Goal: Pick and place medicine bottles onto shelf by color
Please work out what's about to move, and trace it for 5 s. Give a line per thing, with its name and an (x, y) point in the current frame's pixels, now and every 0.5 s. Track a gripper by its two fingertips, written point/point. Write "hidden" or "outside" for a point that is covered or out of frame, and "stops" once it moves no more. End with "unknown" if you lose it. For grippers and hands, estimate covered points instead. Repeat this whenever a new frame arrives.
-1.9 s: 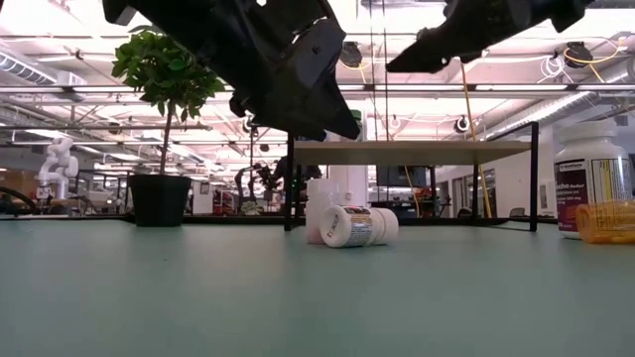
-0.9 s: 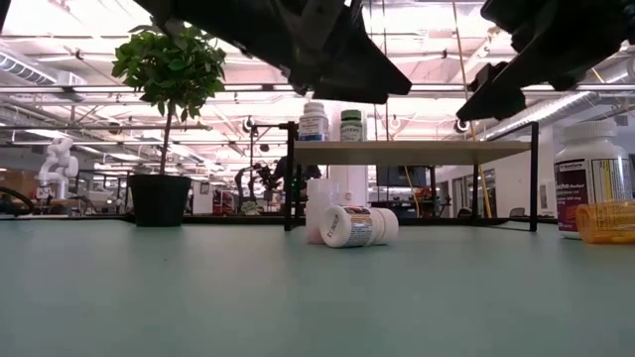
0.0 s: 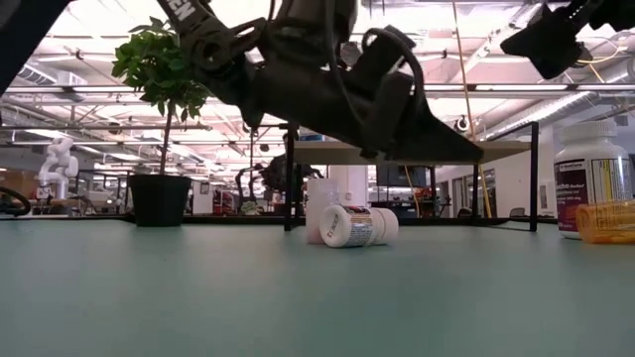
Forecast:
large white bottle with maroon label: (594, 180) (594, 180) (594, 180) (592, 180) (574, 167) (530, 117) (503, 85) (500, 83) (496, 79) (489, 66) (470, 47)
robot's left gripper: (461, 154)/(481, 154) (466, 160)/(486, 161) (470, 159)/(488, 165) (474, 147)/(493, 153) (466, 153)/(487, 155) (472, 154)/(492, 144) (492, 146)/(498, 126) (493, 142)/(502, 125) (494, 139)/(507, 114) (491, 138)/(508, 109) (494, 126)/(511, 110)
robot's right gripper: outside/(504, 46) (541, 28)/(530, 44) (589, 96)/(580, 100) (593, 137)/(588, 139) (567, 122)/(557, 130) (525, 43)/(496, 67) (495, 18)/(458, 42) (494, 23)/(456, 45) (484, 14)/(446, 29) outside/(444, 15) outside/(442, 0)

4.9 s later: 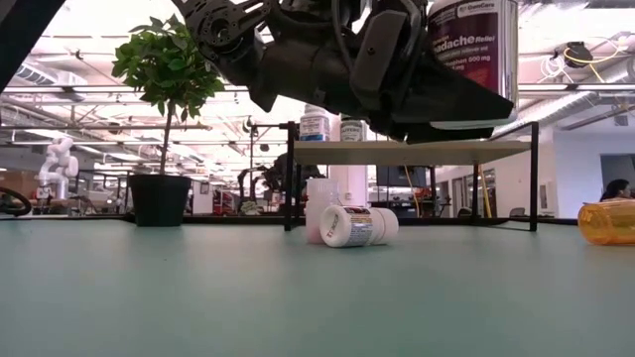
large white bottle with maroon label: (472, 46) (459, 55) (445, 64) (439, 54) (439, 36) (441, 36) (442, 36) (443, 39) (441, 46) (439, 54) (435, 60)
robot's left gripper: (495, 126)/(511, 105) (490, 126)/(508, 114) (434, 130)/(467, 133) (436, 114)/(470, 115) (438, 101)/(474, 98) (441, 104)/(478, 95) (439, 110)/(477, 102) (403, 60)/(439, 39) outside (429, 5)/outside (429, 15)/outside
robot's right gripper: outside outside/(441, 15) (464, 35)/(446, 54) (468, 59)/(448, 73) (478, 23)/(449, 52) (448, 41)/(428, 68) (441, 53)/(425, 73) (459, 52)/(439, 71) (453, 55)/(436, 75) (443, 60)/(430, 79) (441, 61)/(429, 80)

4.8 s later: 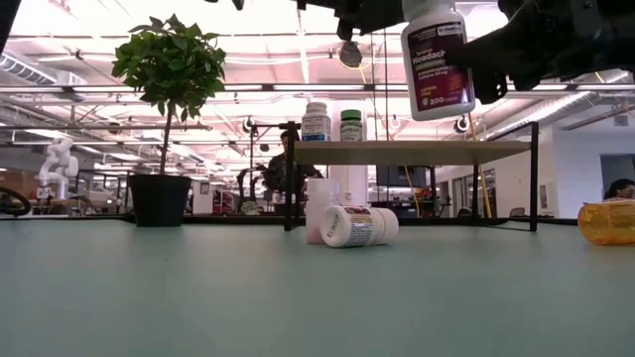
large white bottle with maroon label: (438, 59) (432, 61) (388, 55) (357, 85) (356, 101) (355, 114) stops
robot's left gripper: (429, 11)/outside (418, 17)/outside (389, 18)/(401, 6) (358, 58)/(369, 50) (358, 85)/(369, 79) (355, 91)/(367, 86) (353, 91)/(369, 83) (340, 34)/(358, 19) outside (340, 34)/(355, 18) (290, 78)/(304, 64)
robot's right gripper: (442, 59)/(429, 80) (436, 61)/(426, 81) (425, 69)/(430, 87) (425, 68)/(430, 88) (422, 70)/(429, 89) (422, 68)/(428, 87) (422, 68)/(428, 87) (425, 90)/(430, 102) (423, 62)/(426, 80) (421, 29)/(416, 56) (392, 34)/(388, 60)

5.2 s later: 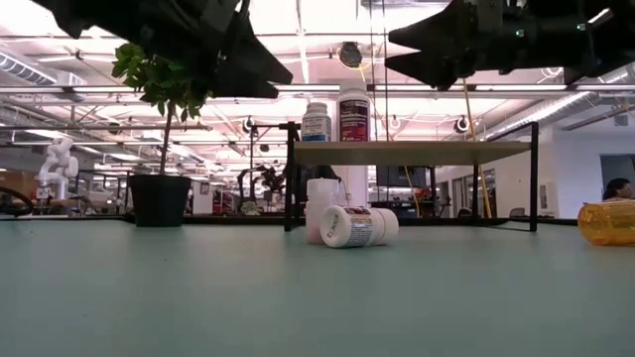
orange pill bottle: (617, 223) (617, 223) (617, 223) (617, 223) (617, 223) (617, 223) (617, 223) (617, 223) (616, 223) (588, 191) (532, 168)
robot's left gripper: (281, 92)/(293, 78) (277, 97)/(289, 82) (277, 96)/(290, 81) (277, 96)/(290, 81) (292, 97)/(302, 81) (307, 112)/(318, 101) (310, 110)/(319, 98) (310, 108)/(319, 96) (310, 109)/(319, 97) (311, 108)/(319, 96) (407, 125)/(420, 124)
robot's right gripper: (387, 39)/(384, 63) (388, 44)/(384, 65) (388, 44)/(384, 65) (386, 62)/(384, 81) (400, 110)/(397, 127) (448, 170)/(442, 182) (540, 172)/(520, 181) outside/(611, 198) outside (632, 216)/(609, 224) (513, 162)/(503, 184)

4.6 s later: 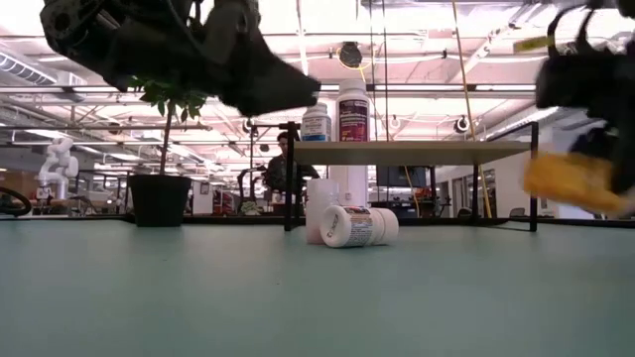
orange pill bottle: (580, 182) (520, 164) (492, 153) (486, 123) (497, 70) hidden hidden hidden hidden hidden hidden
robot's left gripper: (318, 100)/(321, 86) (420, 129)/(436, 136) (460, 116)/(473, 133) (462, 119)/(471, 130) (467, 71)/(482, 62) outside outside outside outside outside outside
robot's right gripper: (604, 193)/(585, 209) (514, 162)/(504, 186) (510, 157)/(504, 185) (504, 137)/(494, 170) (549, 44)/(483, 103) outside outside outside outside outside outside

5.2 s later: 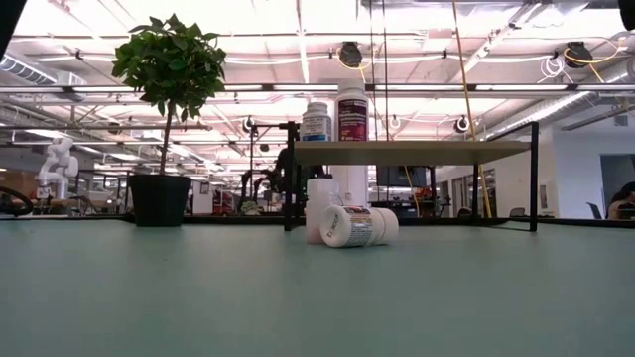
orange pill bottle: hidden hidden (430, 60) (429, 67) (427, 78) (427, 77) (426, 76) (421, 83) (385, 102) (357, 117) (352, 120)
robot's left gripper: outside outside (429, 21)/(444, 0) (428, 47)/(448, 32) (436, 57)/(456, 41) (436, 58)/(454, 44) (431, 66)/(456, 46) (428, 70)/(445, 58) (373, 58)/(392, 51) (357, 108)/(375, 103) (348, 114)/(370, 110)
robot's right gripper: outside outside (429, 44)/(420, 52) (427, 90)/(421, 99) (430, 101)/(423, 108) (430, 101)/(423, 109) (427, 96)/(420, 104) (425, 98)/(419, 106) (422, 89)/(433, 91) stops

